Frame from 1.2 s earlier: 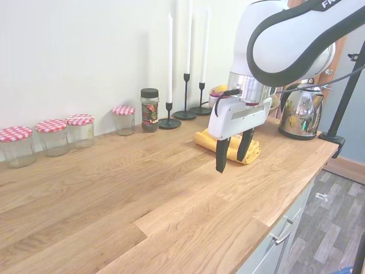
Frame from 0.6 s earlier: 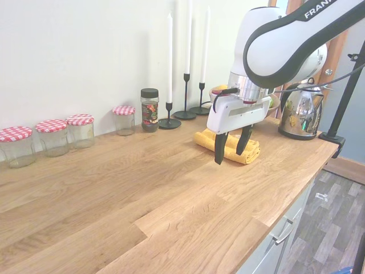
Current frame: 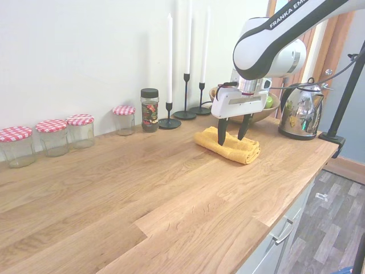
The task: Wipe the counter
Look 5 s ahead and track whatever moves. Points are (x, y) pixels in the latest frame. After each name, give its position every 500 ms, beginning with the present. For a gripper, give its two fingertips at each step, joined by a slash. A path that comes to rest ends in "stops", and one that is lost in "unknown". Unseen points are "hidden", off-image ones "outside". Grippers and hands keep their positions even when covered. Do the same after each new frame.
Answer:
folded yellow towel: (228, 146) (228, 146) (227, 146) (226, 146) (225, 146) (224, 146) (209, 153) (185, 166) (163, 186) (151, 200) (176, 171)
robot gripper: (221, 145)/(240, 139) (225, 144)/(244, 139) (224, 148)/(243, 143) (225, 149)/(241, 142) (225, 149)/(238, 142) (226, 149)/(236, 142) (212, 157)/(221, 148) (188, 170)/(198, 159) (167, 189)/(176, 176) (155, 203)/(164, 188) (181, 176)/(189, 164)

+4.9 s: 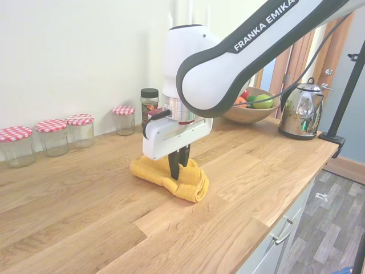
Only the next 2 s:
folded yellow towel: (171, 175) (200, 156) (222, 147) (227, 145) (232, 143)
robot gripper: (175, 180)/(184, 167) (204, 160)/(212, 150) (226, 151)/(234, 142) (230, 149)/(240, 140) (234, 147)/(245, 139)

